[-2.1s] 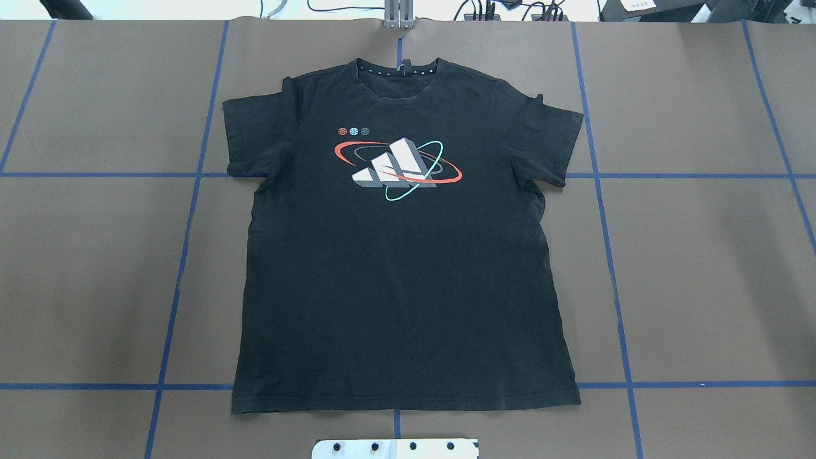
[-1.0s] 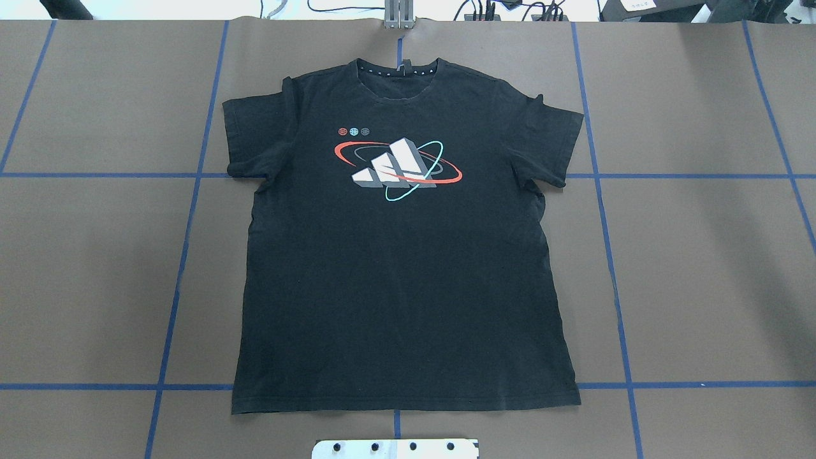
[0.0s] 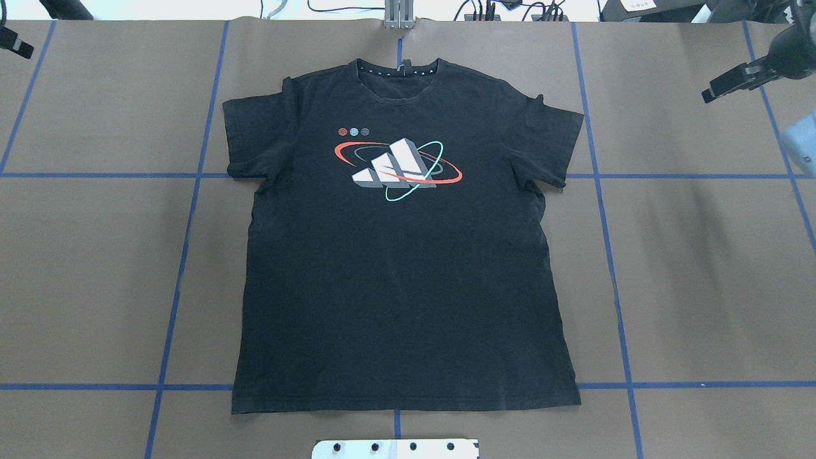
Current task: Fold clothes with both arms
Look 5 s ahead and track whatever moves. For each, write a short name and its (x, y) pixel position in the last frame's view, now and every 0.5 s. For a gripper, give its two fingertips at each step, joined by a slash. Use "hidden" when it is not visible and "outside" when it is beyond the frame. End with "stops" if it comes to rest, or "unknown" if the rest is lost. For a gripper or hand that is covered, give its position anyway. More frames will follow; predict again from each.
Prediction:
robot's left gripper: outside/(28, 53) (51, 42)/(90, 48) (94, 32)/(135, 35) (104, 30)/(144, 31) stops
robot's right gripper: (705, 98)/(746, 85) (632, 95)/(671, 89) (588, 98)/(626, 91) (574, 110)/(608, 102) (569, 118)/(597, 111) (571, 119)/(594, 114) (571, 121)/(590, 116) (570, 123)/(589, 118) (571, 123)/(588, 119) (577, 119)/(577, 119) (566, 107)/(566, 107)

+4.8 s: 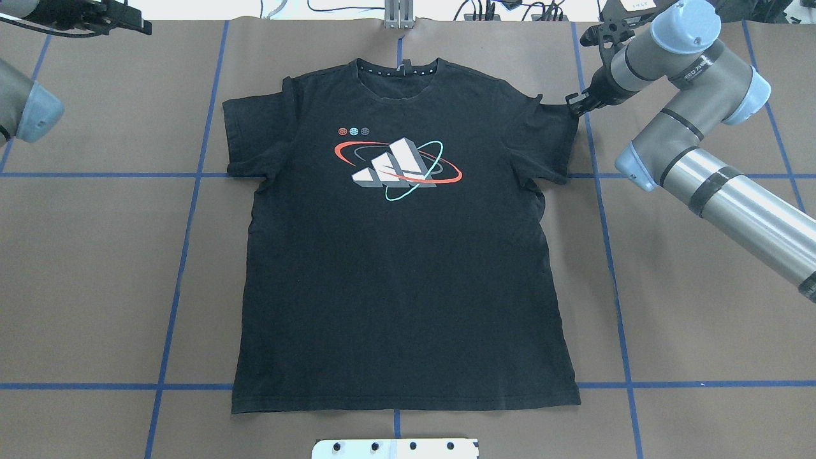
robot's left gripper: (109, 29)/(149, 30) (109, 28)/(149, 29) (107, 29)/(147, 30) (106, 31)/(146, 31) (107, 31)/(147, 31) (125, 38)/(165, 38) (186, 77)/(224, 77) (205, 93)/(239, 94) (212, 99)/(242, 101) (218, 102)/(243, 104) (220, 103)/(242, 104)
robot's right gripper: (572, 114)/(573, 114) (549, 100)/(550, 100) (489, 119)/(490, 119) (455, 106)/(456, 106) (448, 99)/(461, 99) (412, 88)/(456, 95) (401, 87)/(447, 99) (406, 90)/(453, 103) stops

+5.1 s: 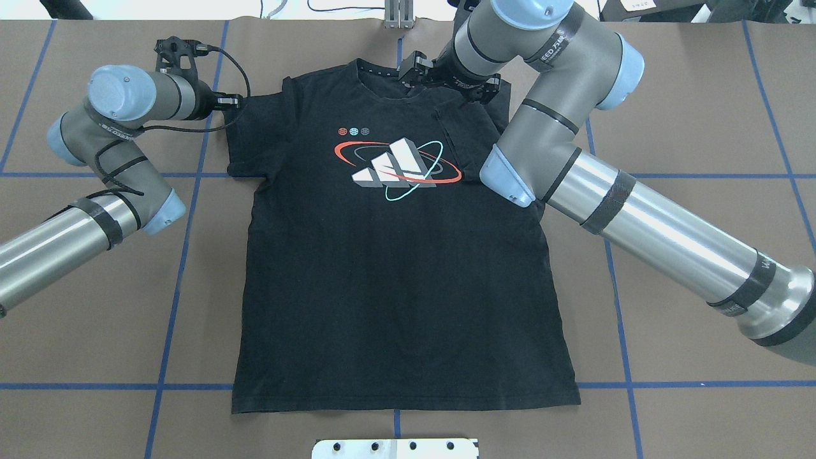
robot's left gripper: (221, 103)/(241, 104) (230, 103)/(236, 104) (239, 95)/(240, 95) (255, 93)/(256, 93) (296, 107)/(296, 107) (330, 94)/(331, 94) (338, 88)/(339, 87) (342, 90)/(347, 88) (317, 97)/(355, 87) (264, 121)/(302, 110) (198, 172)/(239, 159)
robot's right gripper: (410, 92)/(457, 103) (411, 92)/(457, 103) (412, 93)/(459, 105) (412, 93)/(459, 105) (416, 96)/(462, 107) (420, 95)/(466, 107) (427, 96)/(473, 107) (432, 99)/(478, 109) (446, 109)/(490, 119) (497, 146)/(541, 158) (536, 204)/(581, 218)

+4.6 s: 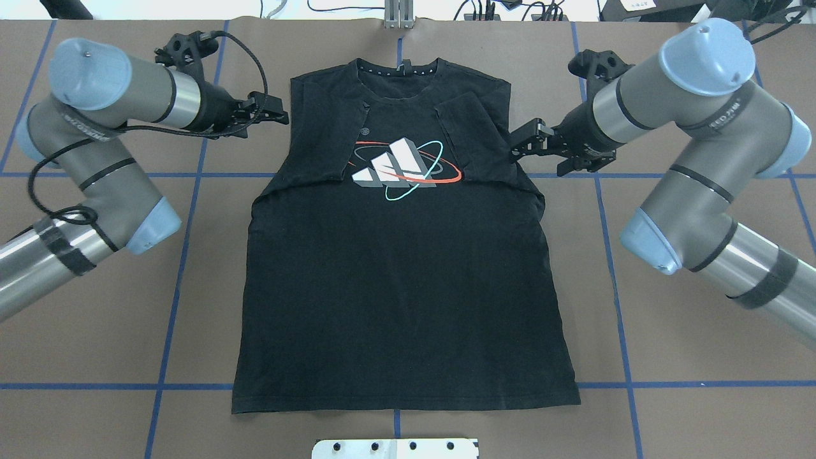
robot's left gripper: (248, 132)/(286, 120) (174, 187)/(216, 174) (143, 212)/(181, 199) (145, 212)/(182, 199) (145, 211)/(183, 198) (145, 211)/(183, 198) (145, 211)/(183, 198) (145, 211)/(183, 198) (145, 211)/(183, 199) (148, 221)/(186, 208) (176, 283)/(216, 270)
robot's right gripper: (511, 159)/(555, 171) (538, 227)/(583, 240) (541, 334)/(589, 338) (548, 377)/(596, 378) (545, 388)/(593, 388) (546, 395)/(587, 394) (549, 399)/(584, 399) (553, 401)/(578, 401) (564, 401)/(566, 401) (555, 402)/(557, 402) (537, 397)/(539, 397)

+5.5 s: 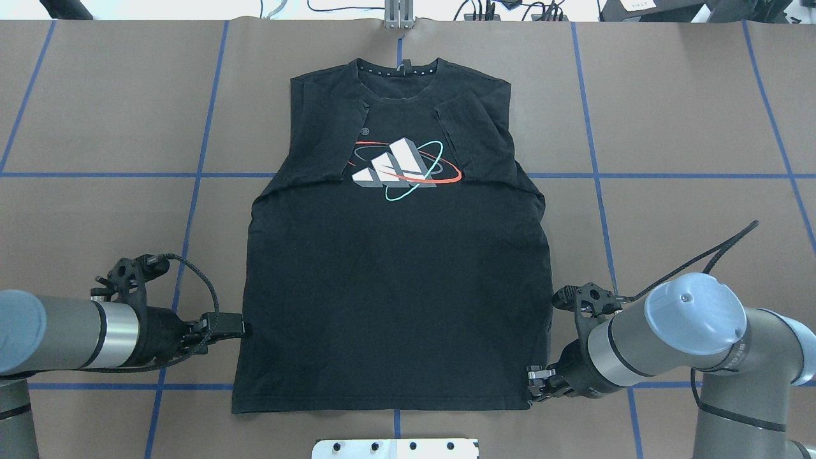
black printed T-shirt: (396, 244) (395, 244) (395, 244) (396, 244) (396, 244) (397, 244) (399, 245) (404, 258) (416, 298) (413, 302) (406, 266)
robot's left gripper: (208, 344)/(250, 329) (220, 374)/(264, 360) (228, 393)/(272, 380) (234, 402)/(275, 390) (236, 403)/(275, 392) (256, 399)/(261, 398) (261, 400)/(263, 399) (256, 417)/(258, 416) outside outside (227, 356)/(229, 355)
robot's right gripper: (534, 395)/(535, 395) (528, 394)/(529, 394) (527, 392)/(529, 392) (531, 386)/(533, 386) (532, 384)/(533, 384) (532, 384)/(534, 384) (535, 383)/(536, 384) (575, 422)/(577, 423) outside (627, 444)/(628, 444) (584, 333)/(585, 334)

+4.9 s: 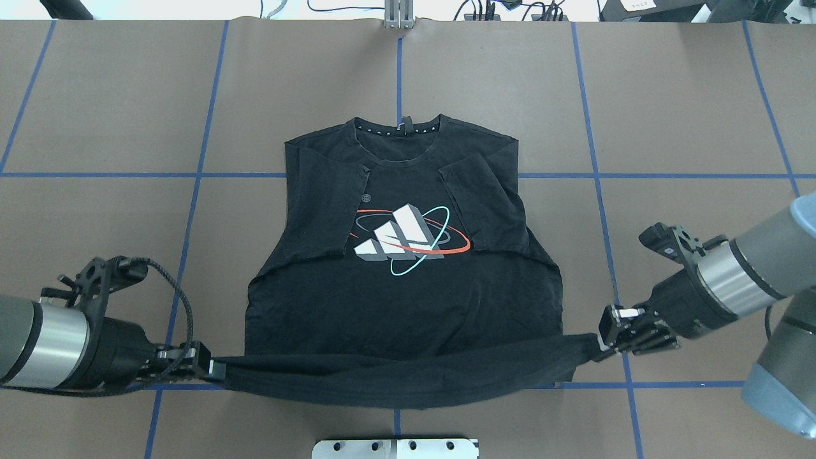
black printed T-shirt: (407, 270) (401, 248) (398, 229) (400, 221) (397, 213) stops
robot's left gripper: (223, 373)/(225, 372) (244, 290)/(246, 289) (233, 212)/(235, 211) (252, 183)/(254, 183) (240, 165)/(242, 165) (252, 149)/(254, 149) (257, 145)/(259, 144) (250, 150)/(251, 150) (250, 150)/(252, 149) (254, 146)/(256, 145) (237, 134)/(254, 128)
robot's right gripper: (589, 355)/(591, 355) (575, 261)/(576, 261) (564, 200)/(565, 200) (547, 153)/(548, 154) (549, 128)/(550, 128) (543, 114)/(544, 115) (543, 109)/(544, 109) (549, 113)/(550, 113) (548, 112)/(549, 113) (539, 106)/(540, 106) (532, 100)/(550, 114)

